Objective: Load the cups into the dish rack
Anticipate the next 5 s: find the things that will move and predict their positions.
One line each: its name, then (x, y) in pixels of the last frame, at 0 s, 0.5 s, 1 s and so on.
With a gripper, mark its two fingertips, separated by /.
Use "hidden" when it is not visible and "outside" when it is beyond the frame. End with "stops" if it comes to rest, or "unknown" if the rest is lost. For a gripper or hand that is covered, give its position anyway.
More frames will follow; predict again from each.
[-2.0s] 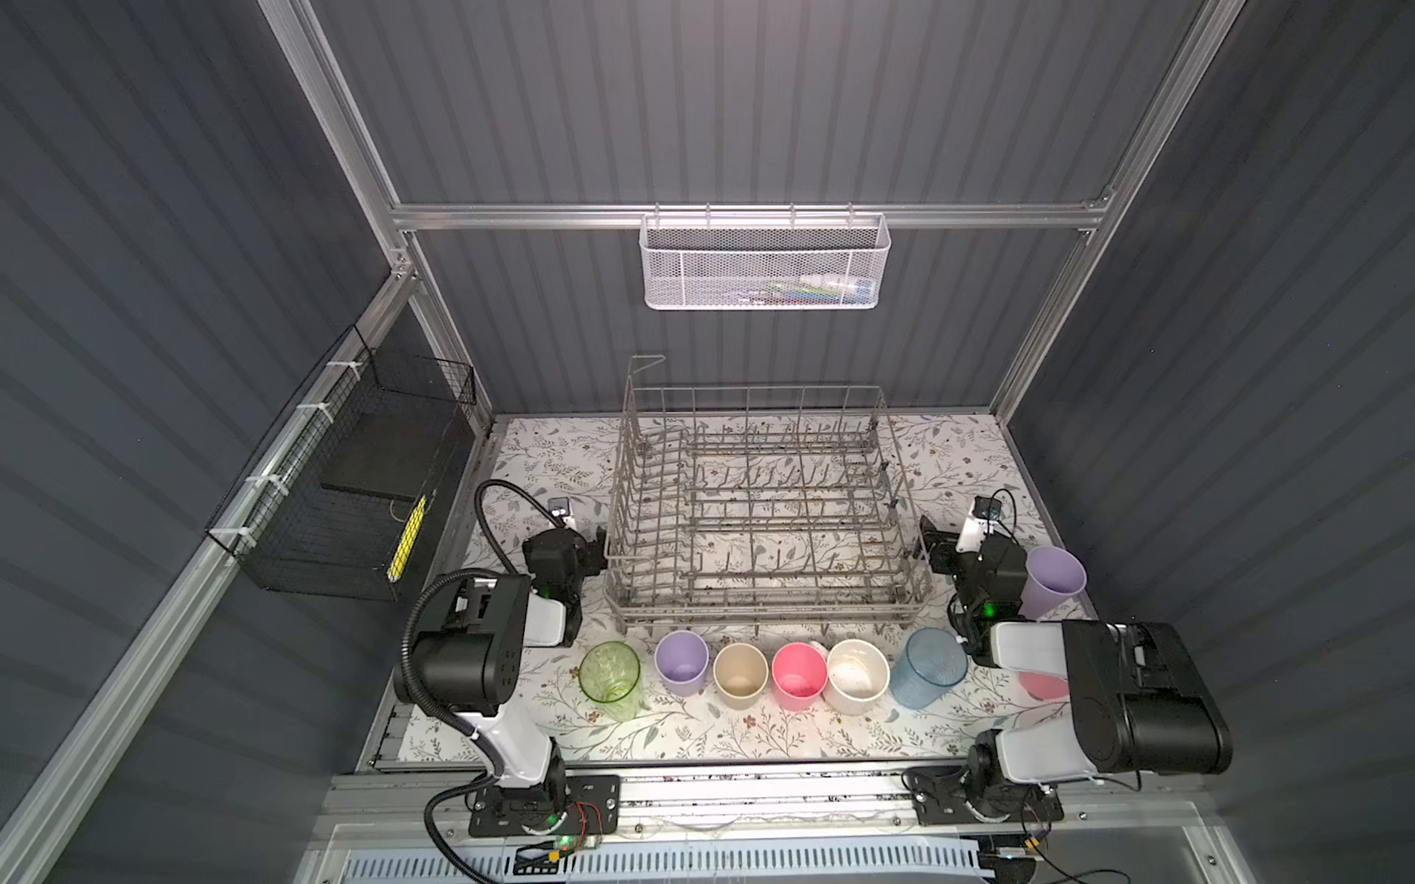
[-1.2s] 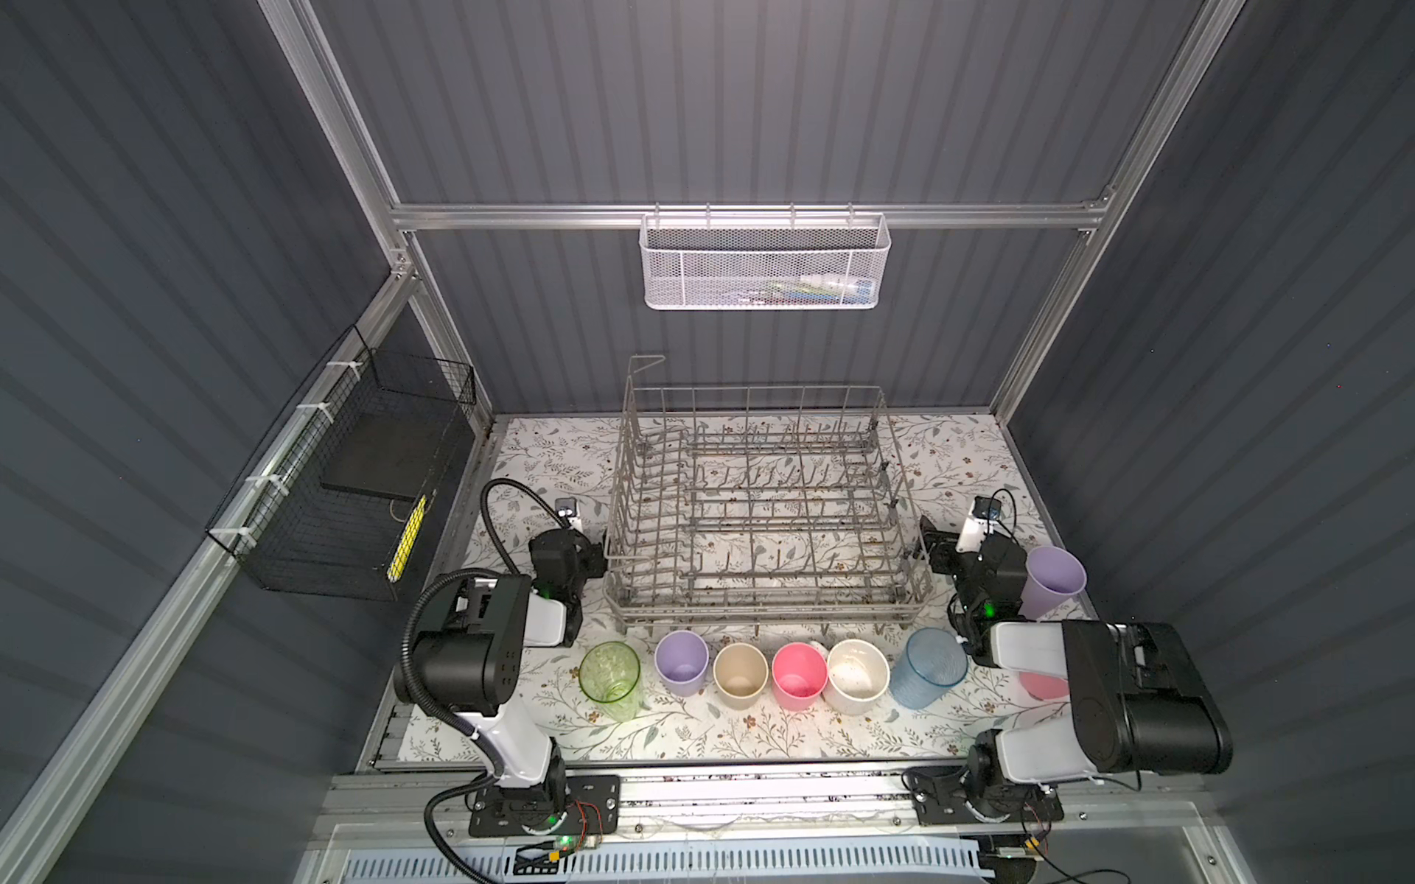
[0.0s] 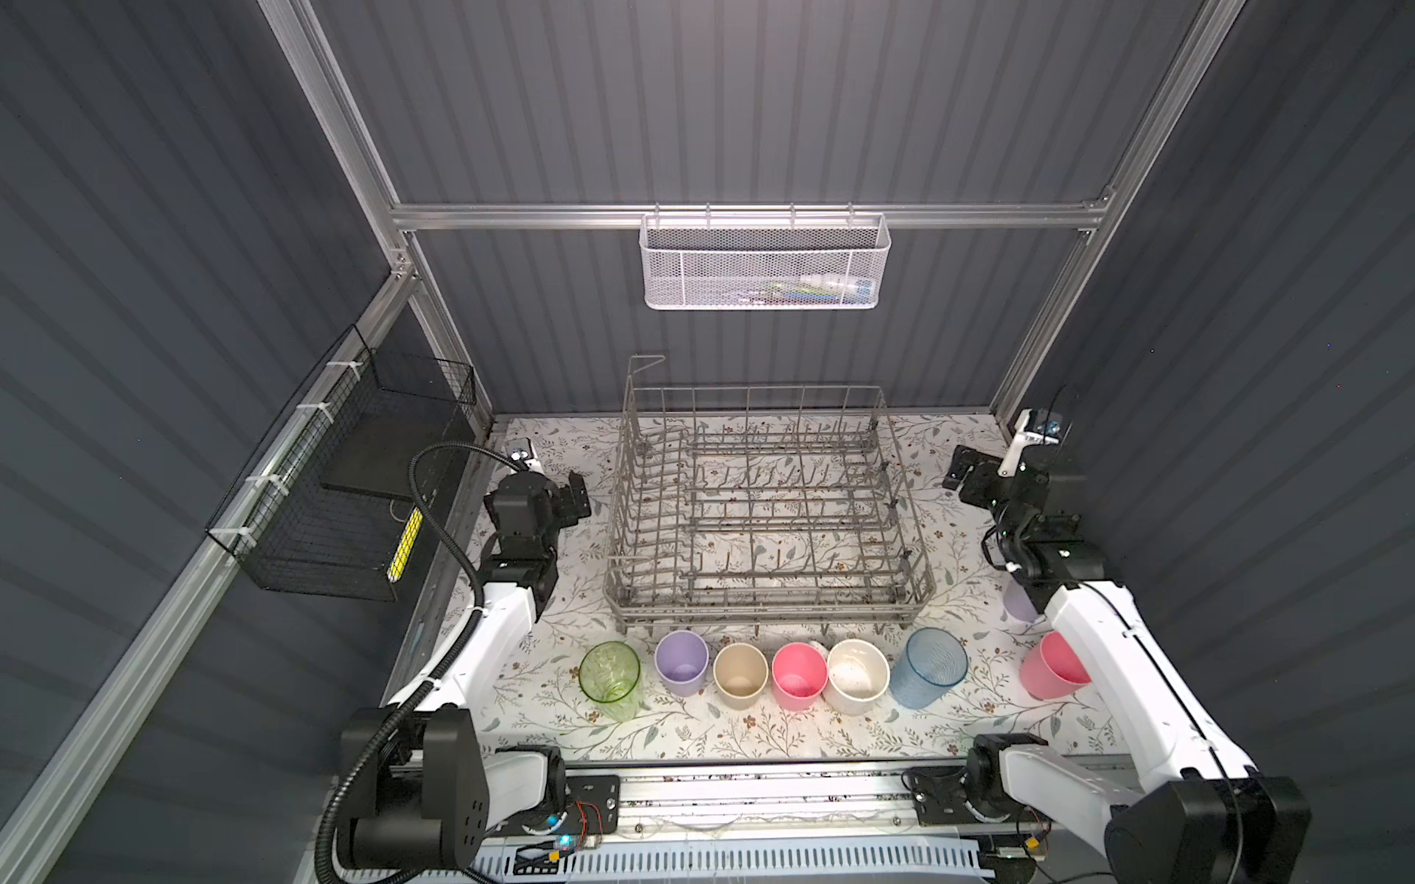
tall lavender cup: (1046, 583) (1046, 583) (1046, 583) (1046, 583) (1046, 583) (1044, 581) (1052, 544) (965, 456) (848, 438) (788, 455) (771, 452)
robot's left gripper: (513, 487)/(571, 475) (530, 475)/(586, 464) (540, 472)/(595, 462) (541, 471)/(596, 461) (541, 471)/(596, 461) (536, 471)/(593, 461) (537, 452)/(594, 442) (595, 412)/(645, 414) (695, 427)/(729, 441) (718, 436)/(739, 459) (739, 438)/(753, 465)
robot's right gripper: (961, 448)/(1022, 464) (995, 497)/(1056, 521) (1006, 527)/(1058, 548) (1007, 542)/(1047, 559) (1015, 551)/(1038, 561) (1024, 556)/(1027, 558) (1041, 525)/(1045, 526) (959, 442)/(962, 442) (846, 432)/(847, 432) (805, 443)/(805, 444) (784, 447)/(783, 447)

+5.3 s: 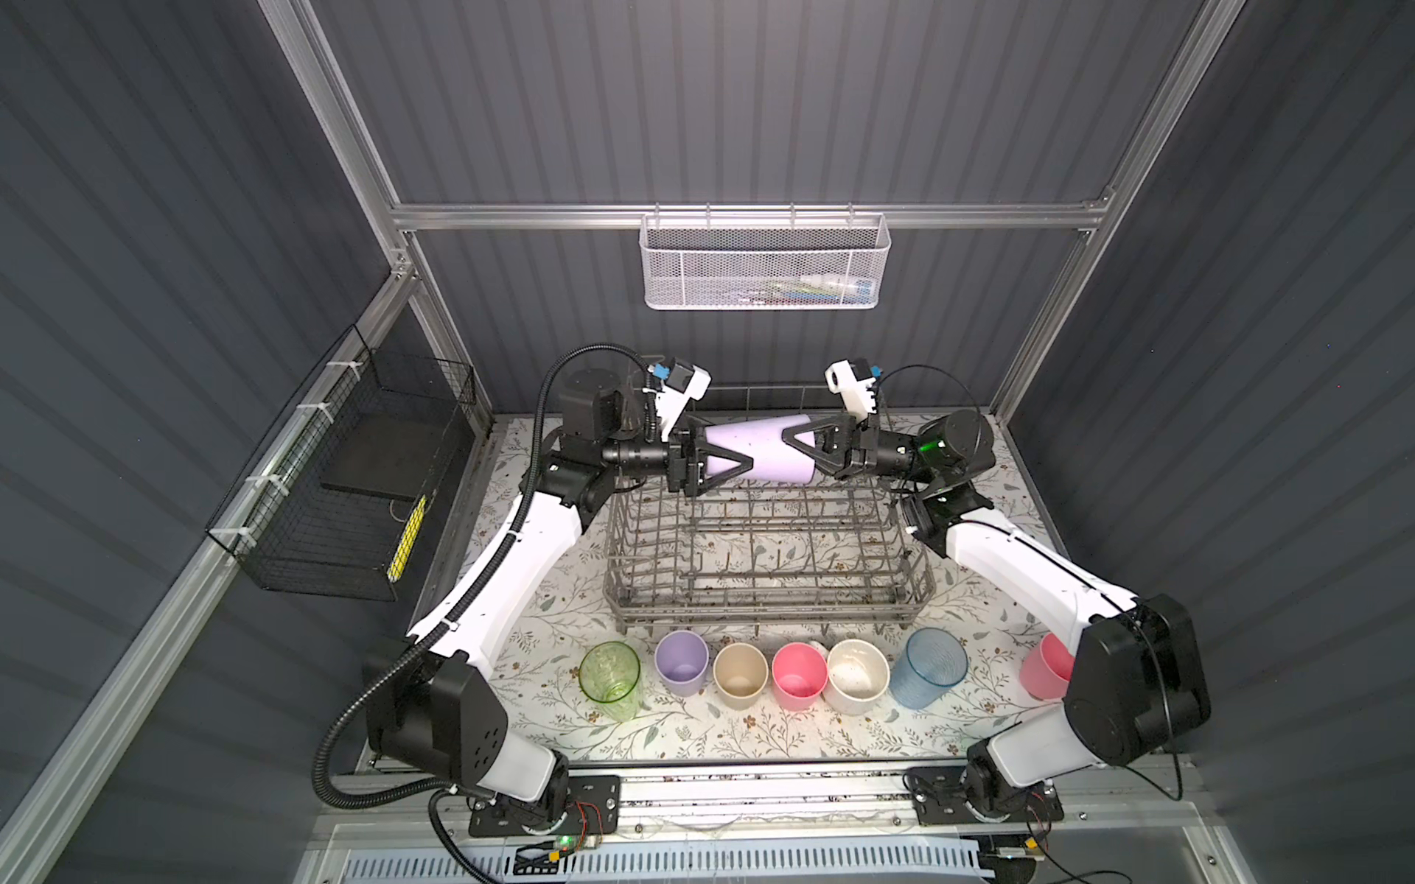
tall lavender cup: (761, 451) (756, 453) (754, 455) (750, 457) (751, 454) (745, 447) (737, 440) (730, 433) (733, 445) (735, 454) (741, 459)
robot's left gripper: (741, 441)/(751, 463) (741, 447)/(751, 469) (740, 451)/(750, 471) (734, 446)/(746, 467) (733, 442)/(746, 464) (733, 441)/(746, 463) (721, 433)/(742, 450) (706, 427)/(737, 439) (710, 433)/(742, 445) (717, 442)/(749, 454) (719, 448)/(750, 461)
robot's right gripper: (783, 445)/(782, 446) (779, 447)/(779, 448) (777, 449)/(776, 450) (786, 451)/(783, 453) (809, 446)/(806, 450) (830, 440)/(828, 445) (884, 447)/(889, 452) (903, 462)/(911, 467) (911, 466)/(920, 472) stops

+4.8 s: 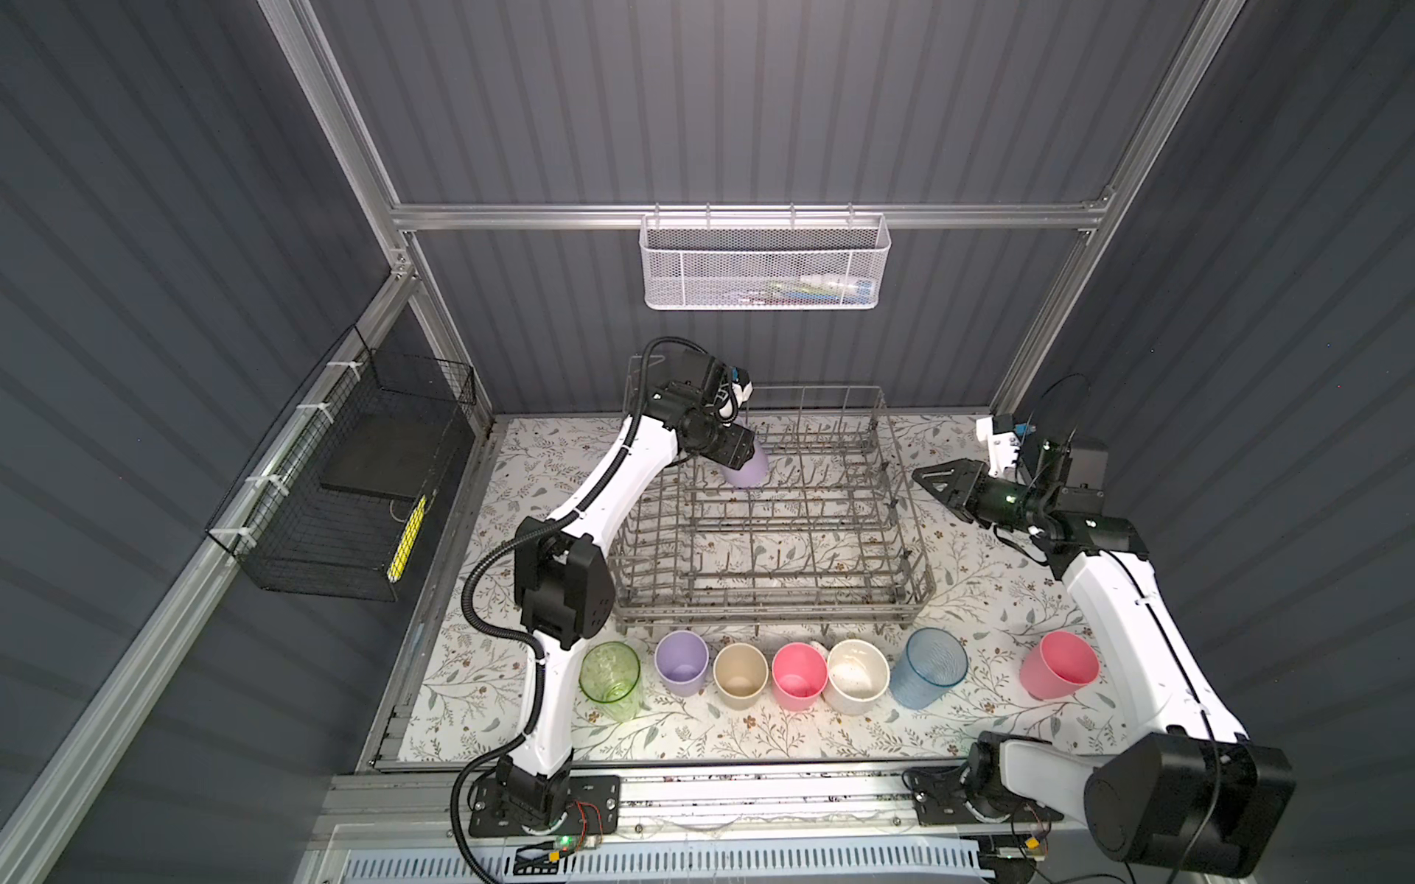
robot's right gripper: (915, 473)/(924, 479) (916, 474)/(924, 480) (914, 478)/(923, 484) (911, 483)/(926, 495) (928, 488)/(951, 501) (985, 528)/(1015, 548) (1036, 603)/(1068, 636) (1048, 639)/(1076, 676) (1047, 631)/(1077, 666) (1040, 616)/(1069, 647) (1033, 616)/(1056, 640)

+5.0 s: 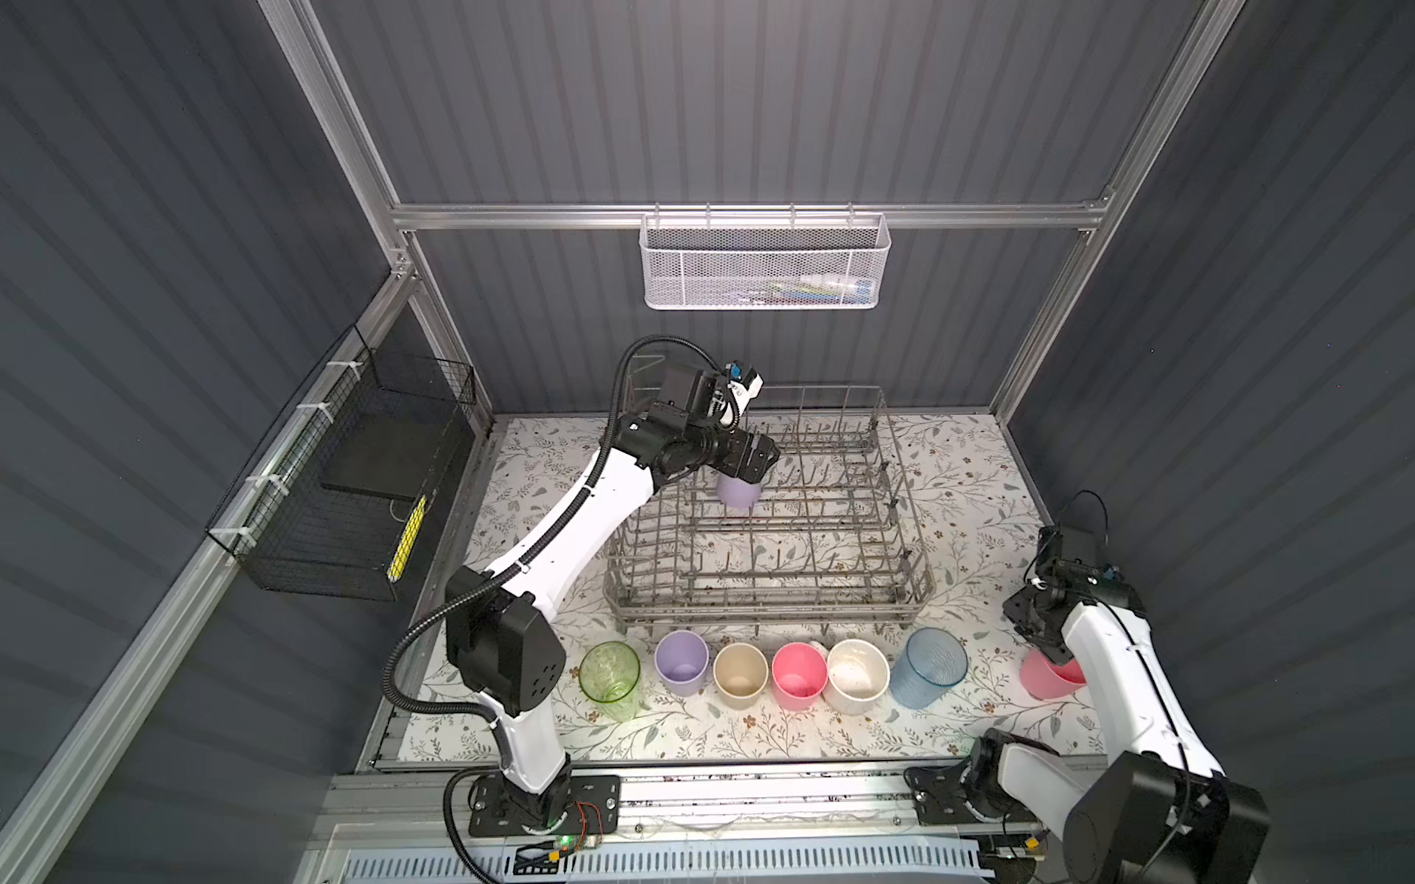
pink cup: (1059, 665) (1052, 665) (1055, 635) (1050, 598) (1006, 538) (916, 487) (858, 462) (841, 455) (831, 455) stops
robot's left gripper: (731, 433)/(778, 455) (731, 433)/(778, 455) (731, 431)/(778, 453) (729, 423)/(777, 446) (746, 419)/(792, 437) (770, 424)/(810, 442) (796, 429)/(825, 447) (807, 438)/(827, 458) stops
robot's right gripper: (1033, 616)/(1056, 640) (1029, 626)/(1041, 638) (1038, 629)/(1039, 630) (1046, 570)/(1048, 572) (1003, 515)/(1005, 515) (919, 473)/(920, 474) (871, 456)/(871, 456) (848, 436)/(847, 437) (841, 442)/(840, 442) stops

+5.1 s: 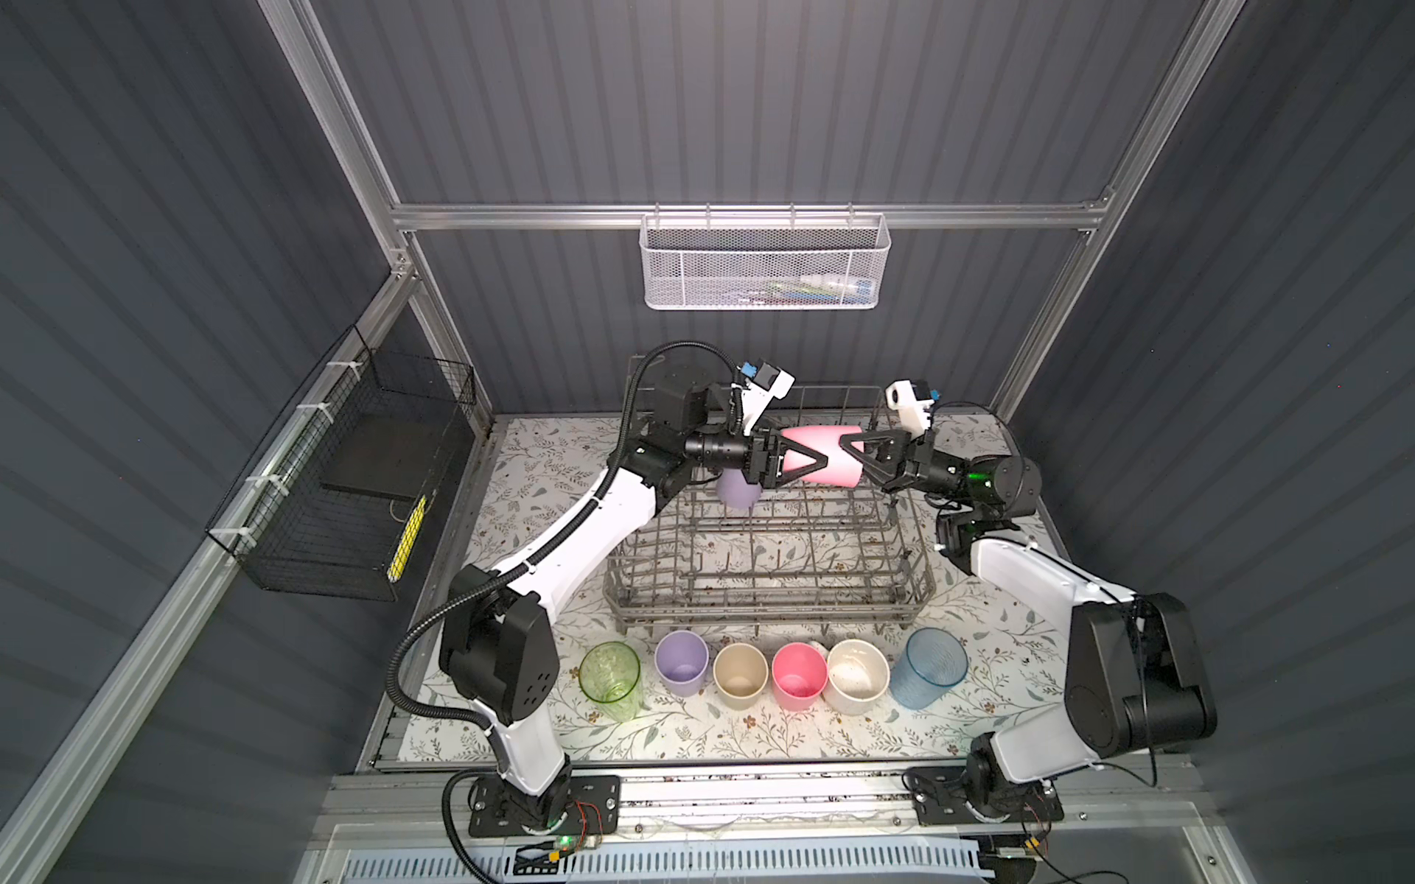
pink cup: (823, 455) (820, 457) (820, 451) (819, 452) (816, 455) (809, 463) (806, 467) (802, 470) (797, 477) stops
robot's left gripper: (809, 442)/(824, 459) (809, 445)/(823, 461) (808, 439)/(822, 456) (798, 407)/(826, 422) (795, 445)/(826, 464) (784, 446)/(814, 466) (782, 450)/(812, 470) (780, 451)/(809, 472) (782, 450)/(812, 472) stops
robot's right gripper: (838, 452)/(838, 452) (838, 452)/(837, 453) (870, 445)/(863, 449) (936, 443)/(943, 450) (960, 482)/(975, 493) stops

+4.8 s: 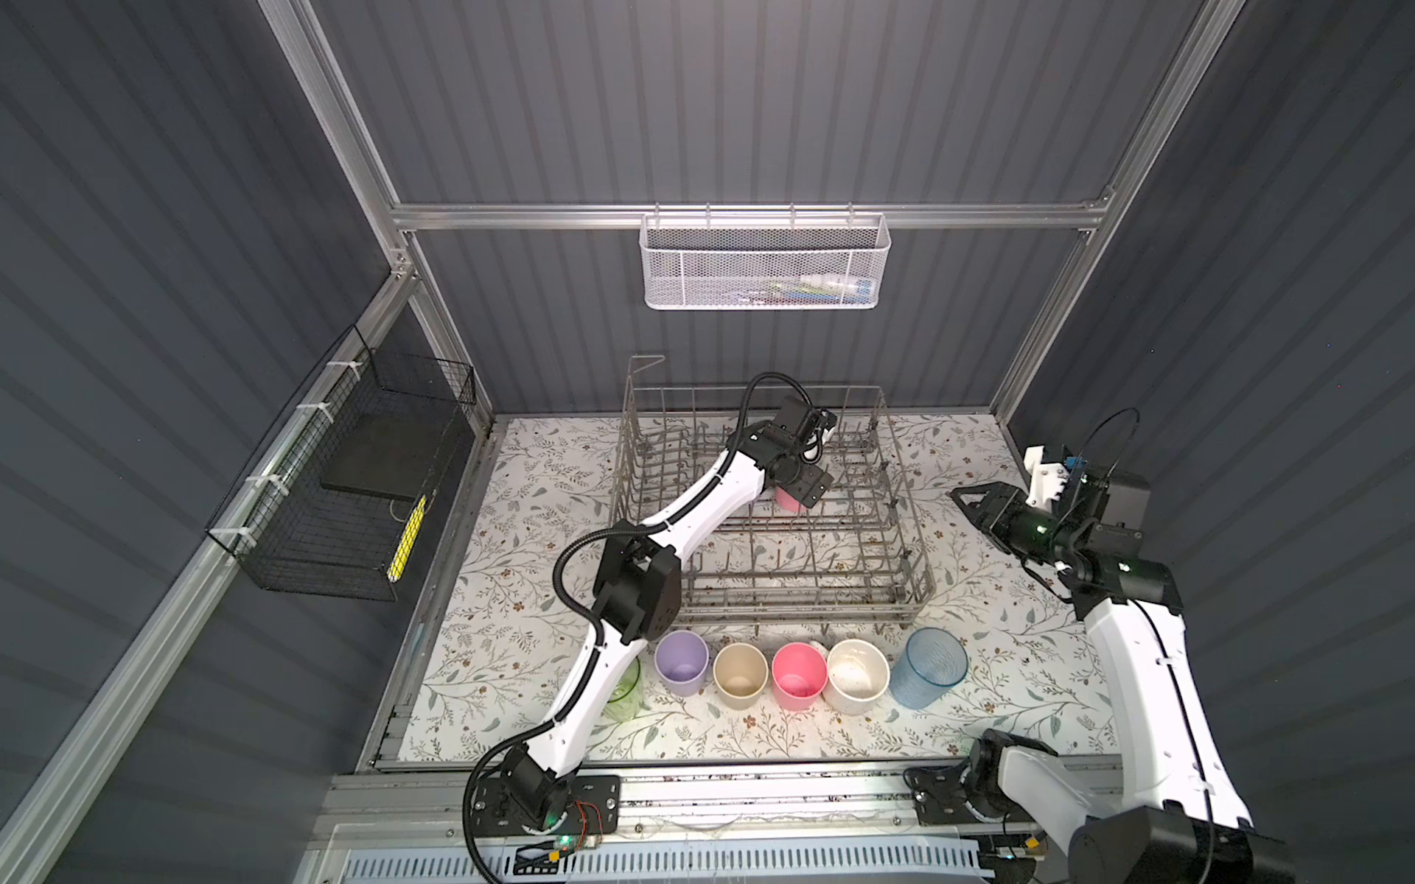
robot's left gripper: (782, 458)/(819, 486) (786, 415)/(827, 441) (795, 455)/(799, 458) (809, 455)/(809, 455) (874, 532)/(895, 561) (890, 614)/(906, 642) (902, 628)/(918, 651) (911, 626)/(927, 647) (911, 629)/(922, 645) (907, 637)/(912, 644) (905, 637)/(907, 640)
robot's right gripper: (955, 492)/(969, 503) (956, 491)/(971, 502) (953, 496)/(967, 507) (936, 527)/(953, 536) (922, 569)/(953, 581) (977, 573)/(1018, 594) (1005, 578)/(1052, 604) (1004, 581)/(1051, 606) stops

